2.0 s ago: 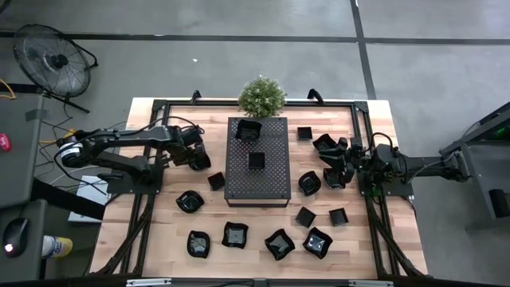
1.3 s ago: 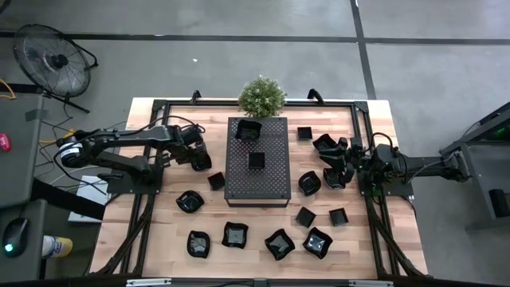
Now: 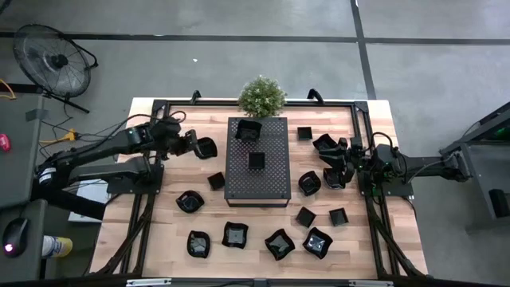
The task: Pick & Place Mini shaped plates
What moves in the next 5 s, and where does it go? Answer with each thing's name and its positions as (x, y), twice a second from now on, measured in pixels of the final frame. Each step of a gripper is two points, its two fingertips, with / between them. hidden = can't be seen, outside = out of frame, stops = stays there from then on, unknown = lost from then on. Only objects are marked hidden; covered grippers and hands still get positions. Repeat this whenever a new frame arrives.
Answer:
black rounded mini dish: (206, 148) (208, 144) (222, 160) (238, 181) (237, 180) (240, 180) (242, 180) stops
robot's left gripper: (196, 147)/(196, 147) (198, 139)/(198, 139) (217, 164)/(217, 164) (229, 177)/(229, 177) (228, 175)/(228, 175) (229, 175)/(229, 175) (230, 177)/(230, 177) (235, 177)/(235, 177) (235, 177)/(235, 177) (232, 175)/(237, 175) (228, 168)/(233, 168)

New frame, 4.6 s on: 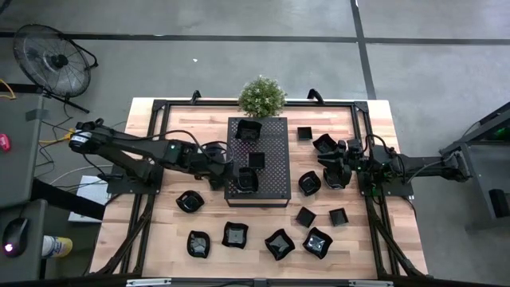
robot's left gripper: (232, 175)/(237, 174) (227, 163)/(232, 163) (215, 142)/(219, 146) (201, 136)/(204, 141) (192, 140)/(193, 145) (189, 146)/(190, 150) stops
robot's right gripper: (317, 161)/(317, 157) (317, 162)/(317, 158) (323, 158)/(323, 153) (331, 141)/(333, 137) (333, 137)/(336, 133) (325, 125)/(329, 122) (319, 122)/(321, 117) (310, 122)/(310, 117) (303, 127)/(303, 122) stops

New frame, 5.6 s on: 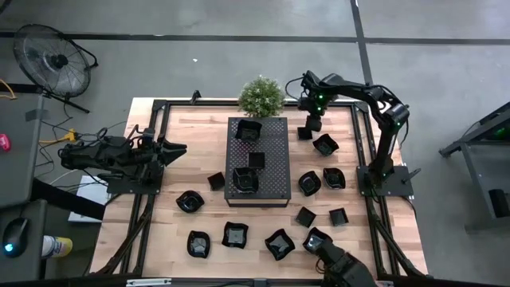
robot's right gripper: (309, 125)/(309, 121) (311, 126)/(314, 124) (311, 130)/(315, 129) (307, 131)/(311, 129) (305, 132)/(309, 131) stops

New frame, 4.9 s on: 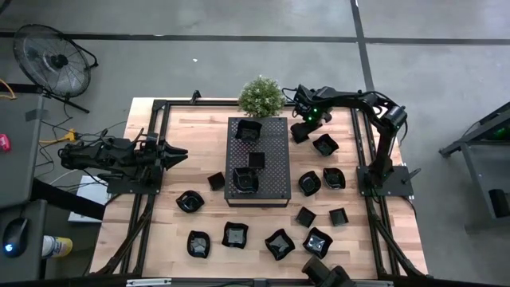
black square mini dish: (300, 136) (300, 136) (300, 136) (300, 136) (302, 135) (307, 132) (314, 129) (315, 128) (295, 136) (266, 147) (253, 152)
robot's right gripper: (304, 135)/(307, 133) (303, 135)/(307, 133) (302, 135)/(306, 133) (303, 135)/(307, 133) (305, 136)/(306, 136) (312, 131)/(312, 131) (318, 126)/(318, 126) (321, 124)/(321, 124) (301, 136)/(301, 136) (269, 147)/(269, 147) (258, 151)/(258, 151)

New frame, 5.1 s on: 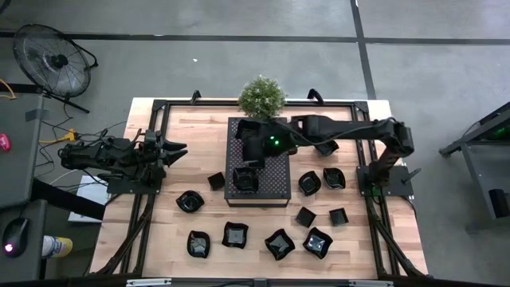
robot's right gripper: (257, 153)/(257, 153) (261, 158)/(261, 158) (262, 159)/(262, 159) (262, 159)/(262, 159) (261, 160)/(262, 160) (260, 159)/(263, 159) (262, 156)/(264, 156) (279, 153)/(280, 153) (303, 153)/(306, 153) (312, 156)/(318, 154) (318, 159)/(323, 157)

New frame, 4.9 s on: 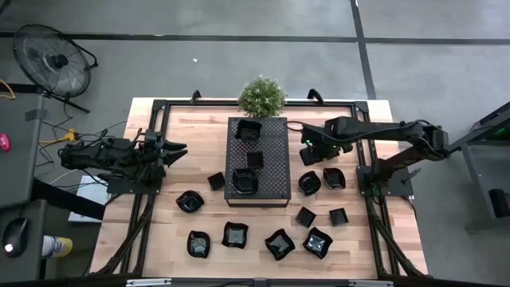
black wavy-edged mini dish: (325, 144) (325, 144) (325, 144) (325, 144) (325, 144) (325, 144) (327, 146) (326, 145) (325, 141) (324, 128) (315, 120)
robot's right gripper: (317, 159)/(323, 157) (319, 156)/(323, 153) (314, 152)/(323, 147) (314, 155)/(322, 149) (316, 153)/(321, 149) (317, 152)/(320, 150) (318, 151)/(319, 150) (319, 152)/(319, 152) (319, 144)/(319, 144) (318, 130)/(318, 130) (304, 125)/(304, 125)

